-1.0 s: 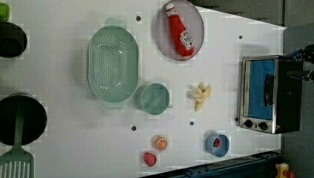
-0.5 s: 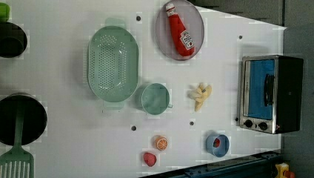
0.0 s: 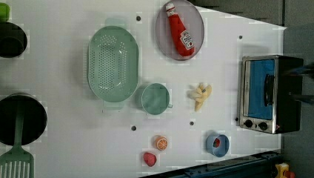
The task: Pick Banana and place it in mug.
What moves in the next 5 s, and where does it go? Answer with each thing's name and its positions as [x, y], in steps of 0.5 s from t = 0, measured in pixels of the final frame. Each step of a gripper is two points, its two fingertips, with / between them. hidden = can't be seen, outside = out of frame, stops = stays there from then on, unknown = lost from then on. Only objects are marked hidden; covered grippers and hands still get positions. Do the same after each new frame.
yellow peeled toy banana: [201, 96] [201, 96] [200, 96] [200, 95] [202, 88] [213, 94] [256, 90] [267, 91] [214, 98] [171, 106] [164, 102]
black robot gripper: [282, 74]/[291, 97] [218, 95]/[231, 112] [207, 95]/[219, 109] [195, 94]/[206, 106] [195, 88]/[203, 97] [208, 94]/[217, 103] [250, 90]/[261, 101] [260, 90]/[270, 102] [207, 99]/[218, 110] [165, 107]/[174, 118] [159, 101]/[165, 112]

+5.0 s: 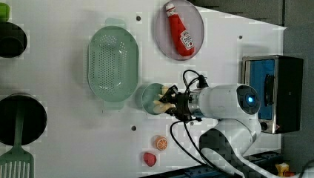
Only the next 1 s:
yellow peeled toy banana: [163, 101] [154, 100] [152, 96]
black robot gripper: [158, 100]/[165, 112] [155, 92]/[165, 113] [170, 89]/[181, 112]

